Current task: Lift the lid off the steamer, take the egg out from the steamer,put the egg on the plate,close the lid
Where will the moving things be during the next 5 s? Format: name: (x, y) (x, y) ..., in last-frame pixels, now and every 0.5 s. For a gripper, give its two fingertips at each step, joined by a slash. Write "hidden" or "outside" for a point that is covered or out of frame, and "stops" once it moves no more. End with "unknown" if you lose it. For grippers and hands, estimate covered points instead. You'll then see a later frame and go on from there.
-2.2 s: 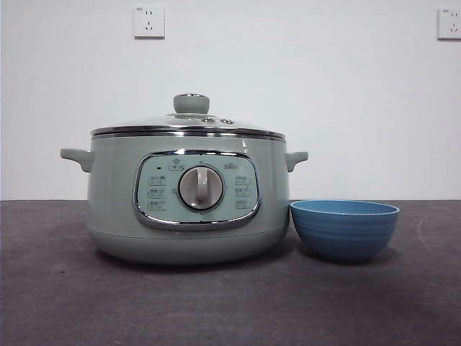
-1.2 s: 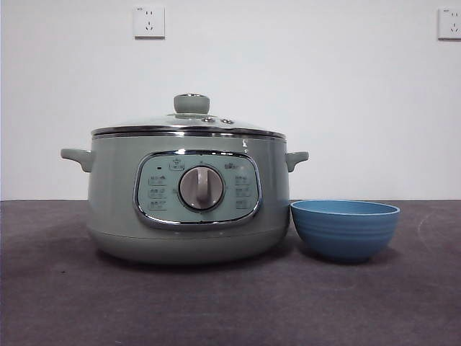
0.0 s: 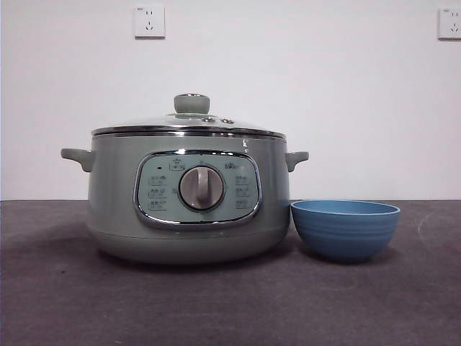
glass steamer lid with green knob: (189, 123) (189, 123) (189, 123) (189, 123) (189, 123) (189, 122) (185, 76) hidden hidden hidden hidden
left gripper: outside (131, 19)/(174, 1) (164, 79)/(208, 62) (173, 108)/(217, 99) (175, 113)/(214, 108) (177, 112)/(209, 110) (172, 55)/(206, 53) outside outside outside outside
right gripper: outside outside outside outside outside outside outside (335, 0)/(374, 19) (204, 47)/(261, 89) (153, 134)/(215, 144) (159, 182)/(212, 188)

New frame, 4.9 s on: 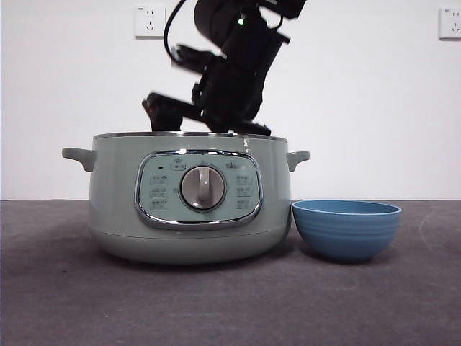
glass steamer lid with green knob: hidden hidden hidden hidden hidden hidden hidden hidden hidden (156, 42) (185, 103)
brown egg: hidden hidden hidden (307, 31) (360, 126) (347, 214) (343, 222) hidden hidden hidden hidden
right gripper: (157, 178)/(215, 185) (168, 198)/(202, 202) (187, 157)/(221, 162) (283, 37)/(318, 46) (337, 135)/(373, 140) (324, 222)/(360, 226) (320, 232)/(354, 235) (314, 225)/(352, 227) (309, 207)/(354, 209) outside outside

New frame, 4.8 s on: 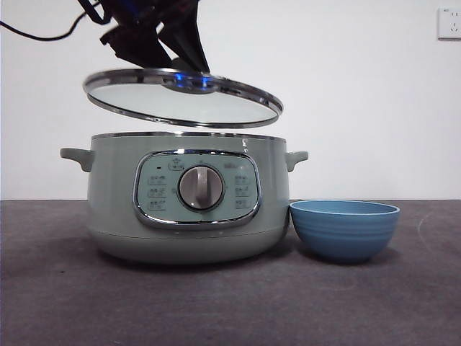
glass steamer lid with green knob: (183, 96) (187, 116) (189, 121) stops
left gripper: (174, 73)/(208, 73) (176, 100)/(210, 101) (177, 110)/(210, 110) (177, 110)/(210, 110) (175, 110)/(212, 109) (171, 101)/(215, 93) (151, 21)/(197, 13) outside outside outside outside

